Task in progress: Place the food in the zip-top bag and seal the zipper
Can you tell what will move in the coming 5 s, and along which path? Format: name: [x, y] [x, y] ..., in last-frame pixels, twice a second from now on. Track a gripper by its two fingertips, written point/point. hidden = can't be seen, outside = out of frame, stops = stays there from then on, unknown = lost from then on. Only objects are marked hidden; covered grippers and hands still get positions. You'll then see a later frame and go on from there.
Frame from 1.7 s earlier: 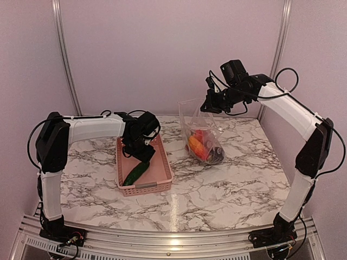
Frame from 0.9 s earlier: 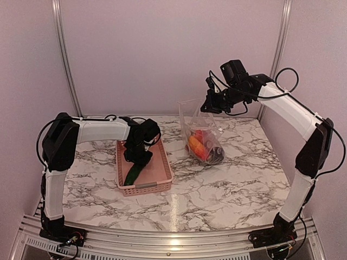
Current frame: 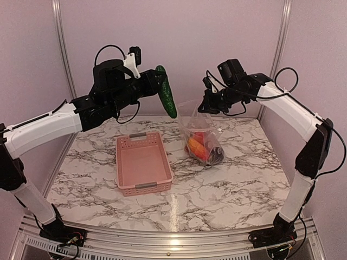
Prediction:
green cucumber: [166, 92] [182, 97] [189, 108] [189, 125] [191, 132] [196, 144] [202, 159] [203, 159] [203, 155] [189, 151] [183, 150]
clear zip-top bag with produce: [201, 134] [198, 134] [195, 134] [197, 133] [196, 134] [202, 142] [207, 153] [207, 153] [205, 151] [194, 149] [190, 148]
robot's left gripper: [157, 77]/[164, 75] [176, 83]/[184, 82] [177, 91]/[186, 90] [180, 101]/[196, 98] [157, 76]/[175, 75] [165, 112]/[174, 121] [179, 135]/[184, 149] [185, 142]/[187, 148] [178, 132]/[178, 133] [164, 128]/[164, 128] [165, 127]/[165, 127]
robot's right gripper: [198, 110]/[198, 110] [199, 109]/[199, 109] [198, 104]/[199, 104] [199, 104]/[199, 104] [200, 107]/[200, 107] [203, 120]/[203, 120] [206, 131]/[206, 131] [207, 134]/[207, 134] [211, 117]/[216, 118] [221, 133]/[226, 132] [206, 154]/[211, 150]

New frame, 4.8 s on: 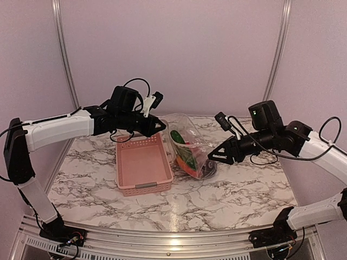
green cucumber: [183, 150] [184, 150] [184, 149] [184, 149] [183, 148] [189, 144] [193, 140] [192, 142] [193, 146] [195, 149] [195, 149]
clear zip-top bag with produce: [190, 148] [190, 147] [189, 147] [189, 146] [189, 145] [190, 143] [192, 141] [193, 144] [194, 147] [196, 149] [196, 150]
robot's left gripper: [165, 127]/[165, 127] [165, 126]/[165, 126] [166, 126]/[166, 126] [167, 124]/[167, 124] [165, 123]/[165, 123] [164, 123]/[164, 123] [157, 103]/[166, 111] [188, 115]/[193, 127] [201, 124]/[203, 135] [205, 128]/[206, 134] [209, 131]/[210, 136]
robot's right gripper: [209, 156]/[214, 152] [208, 150]/[213, 146] [210, 146]/[215, 141] [206, 149]/[210, 144] [208, 145]/[209, 144] [209, 142]/[209, 142] [207, 131]/[207, 130] [203, 132]/[203, 132] [205, 139]/[205, 139] [208, 138]/[208, 138] [211, 139]/[211, 139]

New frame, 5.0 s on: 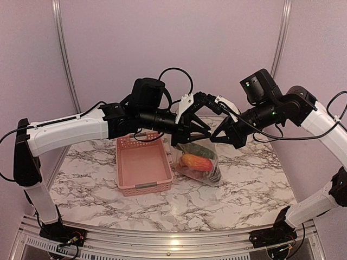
green cucumber: [195, 149] [196, 150] [196, 150] [196, 151] [195, 152] [199, 153] [202, 154] [201, 153] [201, 152] [202, 152] [209, 133]
clear zip-top bag with produce: [196, 150] [197, 151] [198, 151] [198, 152] [198, 152] [200, 152] [203, 152] [203, 152] [203, 151] [203, 151] [211, 131]
robot's left gripper: [210, 131]/[210, 136] [210, 131]/[211, 136] [211, 131]/[212, 136] [212, 131]/[213, 135] [214, 131]/[214, 132] [210, 126]/[210, 127] [193, 127]/[193, 129] [176, 134]/[176, 136] [165, 139]/[166, 140] [161, 142]/[161, 143] [171, 129]/[171, 130]
robot's right gripper: [211, 139]/[211, 139] [214, 137]/[214, 137] [214, 137]/[215, 137] [214, 135]/[214, 135] [214, 135]/[214, 135] [220, 125]/[220, 125] [232, 117]/[232, 117] [234, 116]/[234, 116] [234, 115]/[234, 115] [234, 115]/[234, 115] [239, 107]/[239, 107]

